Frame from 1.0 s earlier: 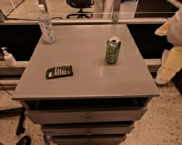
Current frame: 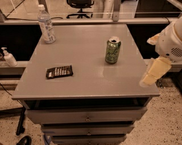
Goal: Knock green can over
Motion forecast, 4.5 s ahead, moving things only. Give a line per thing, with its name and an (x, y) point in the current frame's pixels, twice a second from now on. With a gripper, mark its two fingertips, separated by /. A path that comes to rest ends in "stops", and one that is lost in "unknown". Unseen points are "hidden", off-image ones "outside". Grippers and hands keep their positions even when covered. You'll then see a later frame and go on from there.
green can: (113, 50) (113, 50) (113, 50) (111, 50) (106, 50) (92, 51) (75, 55) (73, 55) stops
robot gripper: (142, 84)/(148, 41) (128, 78)/(141, 43) (117, 71)/(135, 41) (103, 65)/(123, 39) (90, 61)/(111, 38) (76, 57)/(99, 35) (65, 52)/(89, 30) (65, 52)/(89, 29) (66, 53)/(88, 27) (76, 52)/(96, 25)

